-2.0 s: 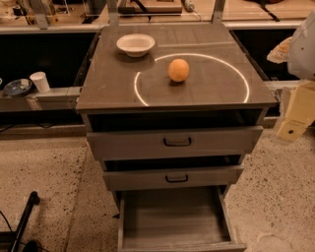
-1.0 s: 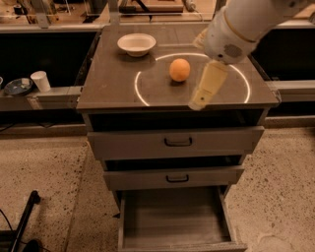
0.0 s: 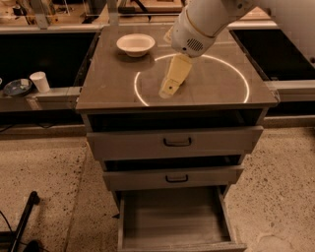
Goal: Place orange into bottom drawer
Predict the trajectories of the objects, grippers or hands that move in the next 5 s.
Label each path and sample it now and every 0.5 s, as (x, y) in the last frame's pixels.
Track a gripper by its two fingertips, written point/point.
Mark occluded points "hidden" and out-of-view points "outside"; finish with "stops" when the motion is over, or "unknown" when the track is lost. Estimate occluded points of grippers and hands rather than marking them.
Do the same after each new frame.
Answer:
orange: hidden (179, 70) (179, 70) (179, 70) (177, 72) (176, 73) (175, 73) (167, 79) (159, 85) (164, 90) (174, 110)
robot gripper with yellow fingers: (165, 96)/(164, 38) (159, 90)/(166, 37) (156, 85)/(173, 41) (159, 84)/(178, 47) (162, 82)/(175, 57) (166, 80)/(172, 65) (166, 80)/(171, 64) (158, 90)/(160, 70) (152, 98)/(150, 76) (156, 104)/(155, 81) (165, 125)/(166, 100)

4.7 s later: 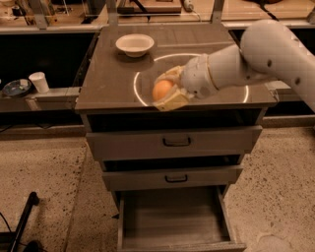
orange: (164, 92) (180, 120) (184, 143) (183, 165) (183, 187) (179, 189) (176, 198) (173, 208) (171, 209) (164, 216) (158, 222)
robot gripper with yellow fingers: (156, 106)/(156, 82) (169, 134)/(171, 110) (174, 157)/(176, 133) (174, 178)/(175, 156) (174, 198)/(175, 178) (171, 200)/(172, 180) (168, 209)/(170, 190) (166, 217)/(168, 199) (163, 219)/(165, 200) (158, 225)/(159, 207) (152, 231)/(153, 214)

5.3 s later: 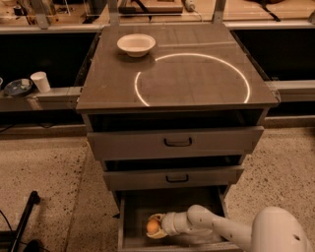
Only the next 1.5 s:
orange: (154, 226) (152, 225) (150, 223) (149, 222)
robot gripper with yellow fingers: (148, 235)/(149, 219) (146, 233)/(147, 217) (144, 231)/(146, 215) (143, 230)/(145, 214)

